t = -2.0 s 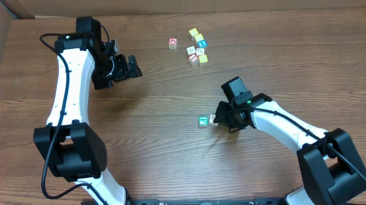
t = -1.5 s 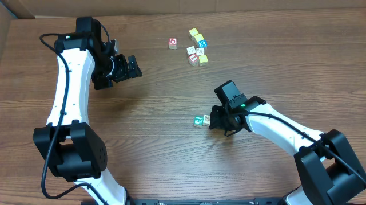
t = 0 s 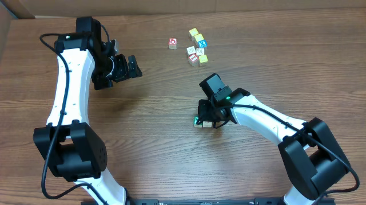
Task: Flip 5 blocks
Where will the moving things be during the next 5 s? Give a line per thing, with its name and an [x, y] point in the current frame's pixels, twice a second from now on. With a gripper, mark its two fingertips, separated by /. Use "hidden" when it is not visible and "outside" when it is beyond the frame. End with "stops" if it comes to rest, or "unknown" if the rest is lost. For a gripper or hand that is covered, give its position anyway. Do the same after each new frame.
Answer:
robot's right gripper: [204, 115]/[204, 115] [196, 96]/[196, 96] [182, 119]/[182, 119] [188, 120]/[188, 120] [192, 124]/[192, 124] [194, 124]/[194, 124] [199, 108]/[200, 108] [258, 93]/[258, 93] [230, 123]/[230, 123] [211, 132]/[211, 132] [208, 130]/[208, 130]

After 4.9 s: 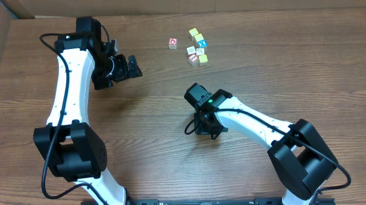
robot's right gripper: [208, 130]/[208, 130] [208, 129]/[208, 129] [207, 128]/[207, 128] [205, 125]/[205, 125] [188, 119]/[188, 119] [188, 120]/[188, 120] [191, 120]/[192, 120] stops

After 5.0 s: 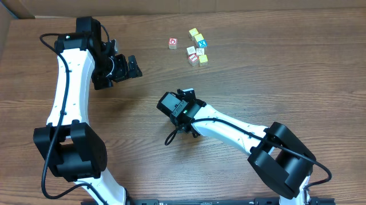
robot's left gripper: [115, 85]/[140, 75] [115, 85]/[140, 75] [115, 85]/[140, 75] [115, 85]/[140, 75] [115, 85]/[140, 75] [115, 85]/[140, 75] [115, 85]/[140, 75] [114, 73]/[138, 64] [138, 78]/[162, 69] [173, 85]/[200, 83] [167, 47]/[198, 45]
robot's right gripper: [192, 120]/[192, 120] [192, 120]/[193, 120] [194, 120]/[194, 120] [194, 119]/[194, 119] [211, 90]/[219, 90] [260, 73]/[287, 85] [268, 69]/[293, 82] stops

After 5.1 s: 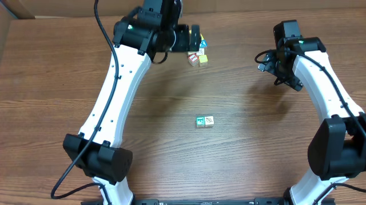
white block with red I face: [193, 60] [193, 60] [193, 60] [193, 62] [192, 67] [192, 73] [192, 74] [191, 74] [187, 76] [186, 100] [189, 112]
robot's left gripper: [168, 39]/[199, 38] [188, 45]/[188, 45] [195, 49]/[195, 49] [195, 54]/[195, 54] [191, 71]/[191, 71] [184, 70]/[200, 69] [186, 73]/[197, 72] [185, 74]/[194, 73] [186, 76]/[189, 76] [164, 89]/[191, 89] [176, 93]/[178, 93]

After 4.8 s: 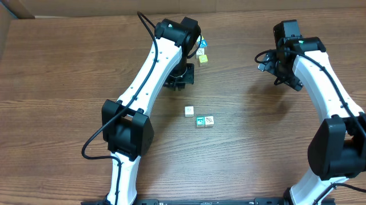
white block with red I face: [189, 112] [189, 112] [189, 112] [189, 117] [189, 121] stops
robot's left gripper: [177, 90]/[178, 90] [184, 91]/[189, 91] [188, 103]/[188, 103] [188, 111]/[188, 111] [188, 115]/[188, 115] [188, 115]/[188, 115] [187, 112]/[187, 112] [191, 110]/[191, 110] [189, 113]/[189, 113] [189, 116]/[189, 116] [183, 109]/[183, 109]

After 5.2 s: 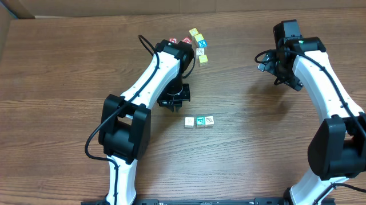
robot's left gripper: [175, 112]/[175, 112] [180, 125]/[180, 125] [183, 126]/[183, 126] [184, 125]/[184, 125] [186, 123]/[186, 123] [183, 121]/[183, 121] [182, 69]/[200, 67] [195, 55]/[215, 52] [198, 65]/[211, 62] [199, 62]/[204, 61] [187, 77]/[193, 77]

